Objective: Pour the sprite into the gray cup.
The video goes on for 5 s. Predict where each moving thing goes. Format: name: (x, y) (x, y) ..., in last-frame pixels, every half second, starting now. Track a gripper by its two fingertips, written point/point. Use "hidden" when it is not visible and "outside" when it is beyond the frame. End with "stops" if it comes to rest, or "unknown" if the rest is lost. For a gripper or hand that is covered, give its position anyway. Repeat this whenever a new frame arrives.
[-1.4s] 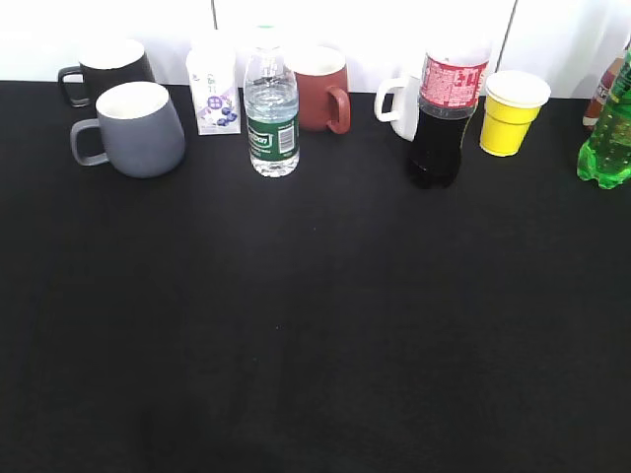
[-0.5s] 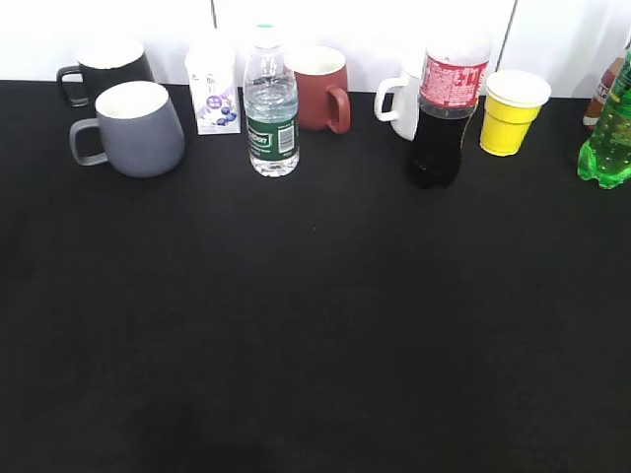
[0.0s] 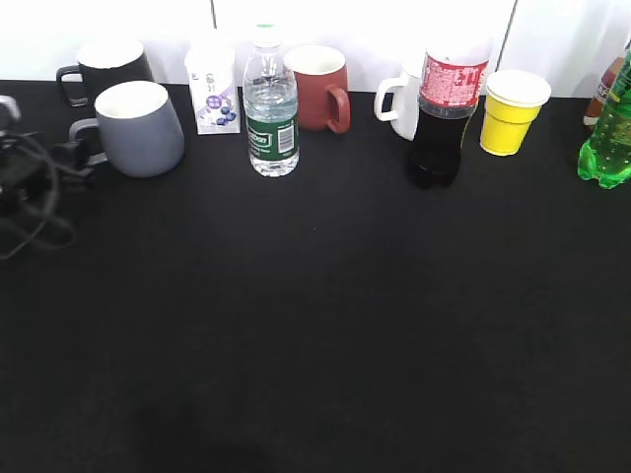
gray mug: (135, 130) (145, 151) (154, 172) (159, 173) (159, 171) (239, 223) (259, 247) (264, 259) (265, 260) (269, 266) (269, 266)
green Sprite bottle: (619, 120) (619, 120) (619, 120) (619, 120) (621, 119) (568, 88) (474, 111) (404, 134) stops
robot's left gripper: (41, 147)/(81, 150) (89, 124)/(94, 125) (81, 153)/(88, 154) (110, 147)/(116, 148) (110, 145)/(116, 147) (197, 174)/(202, 177) (239, 197)/(244, 201) (225, 201)/(230, 205) (228, 197)/(233, 201) (233, 201)/(238, 206) (234, 201)/(238, 205)
robot's right gripper: outside outside outside (617, 127)/outside (602, 115)/outside (548, 92)/(594, 79) (433, 172)/(452, 127) (444, 118)/(457, 70) (447, 112)/(457, 65) stops

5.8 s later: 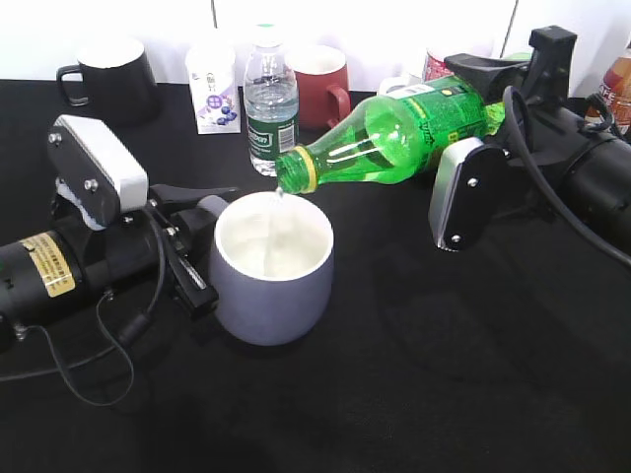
gray mug: (269, 266) (261, 240) (134, 156) (136, 147) (137, 138) stops
green Sprite bottle: (402, 130) (448, 68) (495, 71) (551, 93) (607, 114) (619, 115) (603, 102) stops
robot's left gripper: (234, 201)/(238, 205) (222, 185)/(227, 189) (77, 152)/(83, 152) (85, 128)/(90, 128) (69, 155)/(92, 155) (55, 140)/(81, 142) (55, 144)/(82, 146) (52, 164)/(86, 167) outside outside outside
robot's right gripper: (448, 111)/(459, 64) (439, 110)/(470, 66) (433, 92)/(475, 85) (563, 90)/(606, 93) (596, 84)/outside (592, 110)/(627, 111) (567, 110)/(617, 108) (604, 144)/outside outside outside outside

